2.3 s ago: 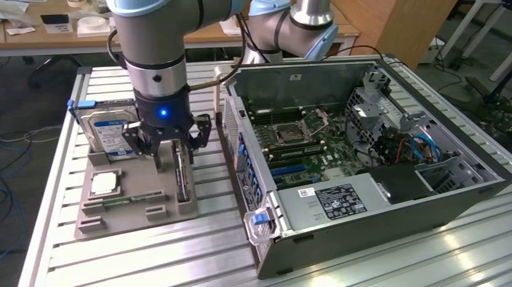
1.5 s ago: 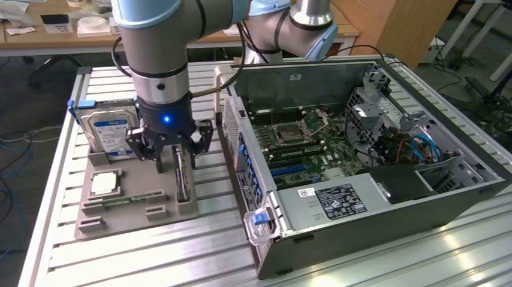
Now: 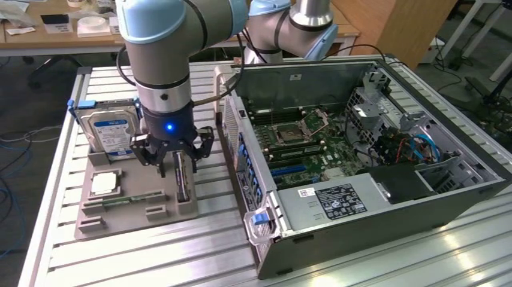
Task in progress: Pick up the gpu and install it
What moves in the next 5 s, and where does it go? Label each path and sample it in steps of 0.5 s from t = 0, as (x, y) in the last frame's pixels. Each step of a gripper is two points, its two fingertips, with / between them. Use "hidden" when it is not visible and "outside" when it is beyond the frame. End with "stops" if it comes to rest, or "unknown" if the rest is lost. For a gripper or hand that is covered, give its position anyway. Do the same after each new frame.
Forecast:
black two-finger gripper: (162, 177)/(195, 172) (162, 176)/(195, 171) (163, 176)/(195, 172) (164, 178)/(195, 173) (167, 179)/(192, 175) (170, 179)/(190, 175) (171, 179)/(190, 175) stops

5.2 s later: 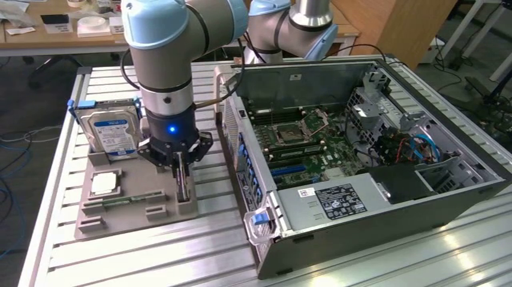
graphics card: (181, 174) (181, 173) (181, 173) (181, 172) (181, 171) (180, 169) (180, 167) (179, 164) (179, 161) (178, 158) (178, 155)
black two-finger gripper: (175, 178)/(187, 176) (175, 177)/(187, 176) (175, 177)/(187, 175) (175, 176)/(187, 175) (175, 175)/(187, 173) (174, 172)/(186, 171) (174, 170)/(186, 169) (173, 168)/(186, 166) (173, 165)/(186, 163) (172, 161)/(185, 160) (171, 158)/(185, 157)

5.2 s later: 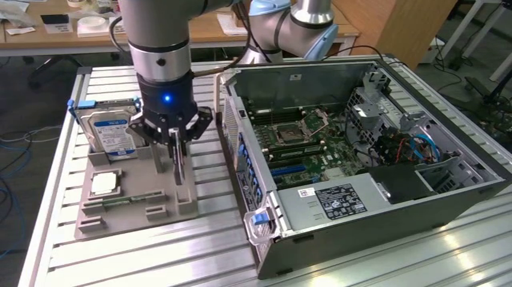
graphics card: (178, 154) (177, 149) (176, 144) (175, 140) (175, 134) (174, 130) (173, 123) (172, 112) (171, 108) (170, 104) (169, 100)
black two-finger gripper: (171, 157)/(185, 155) (170, 152)/(184, 151) (169, 148)/(184, 146) (168, 143)/(183, 142) (167, 139)/(183, 137) (167, 135)/(182, 134) (166, 128)/(181, 127) (164, 118)/(180, 117) (163, 115)/(179, 113) (162, 111)/(179, 109) (161, 106)/(178, 105)

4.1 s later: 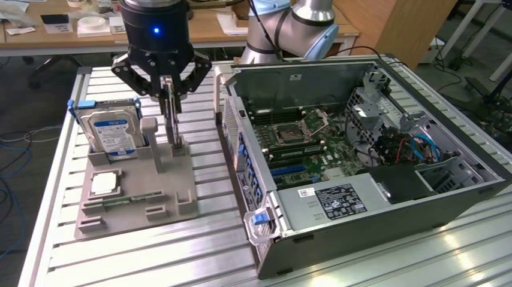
graphics card: (171, 108) (170, 104) (169, 98) (168, 91) (167, 84) (168, 83) (170, 83) (174, 84) (177, 84) stops
black two-finger gripper: (163, 114)/(179, 112) (162, 110)/(179, 108) (161, 105)/(178, 104) (160, 98)/(177, 96) (159, 92)/(176, 90) (160, 91)/(177, 89) (162, 91)/(179, 90) (165, 92)/(182, 90) (169, 93)/(185, 91) stops

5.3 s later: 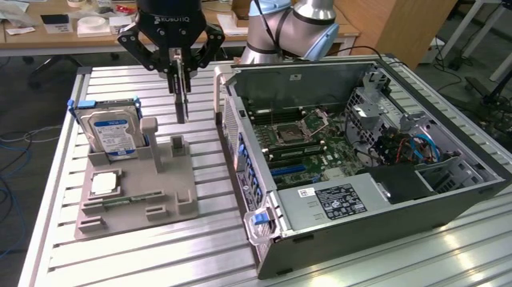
graphics card: (180, 84) (180, 83) (179, 78) (178, 74) (180, 74) (183, 74) (188, 74) (193, 73) (199, 73) (203, 72) (207, 72)
black two-finger gripper: (171, 93)/(188, 92) (171, 92)/(188, 91) (170, 87)/(188, 86) (170, 84)/(187, 83) (172, 84)/(189, 83) (174, 84)/(191, 83) (180, 83)/(196, 82) (185, 83)/(201, 82) (190, 82)/(206, 82) (194, 82)/(210, 81) (198, 82)/(214, 81)

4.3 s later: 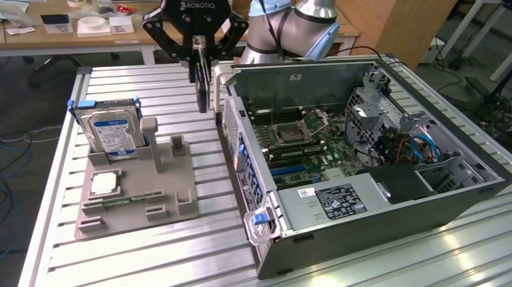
graphics card: (202, 73) (206, 72) (210, 72) (214, 72) (218, 72) (222, 71) (226, 71) (230, 71) (235, 71) (239, 71) (243, 71)
black two-finger gripper: (193, 82)/(209, 81) (196, 82)/(213, 81) (200, 81)/(217, 81) (204, 81)/(221, 81) (208, 81)/(225, 80) (211, 81)/(228, 80) (215, 81)/(232, 80) (220, 81)/(237, 80) (224, 80)/(241, 80) (228, 80)/(245, 79) (232, 80)/(249, 79)

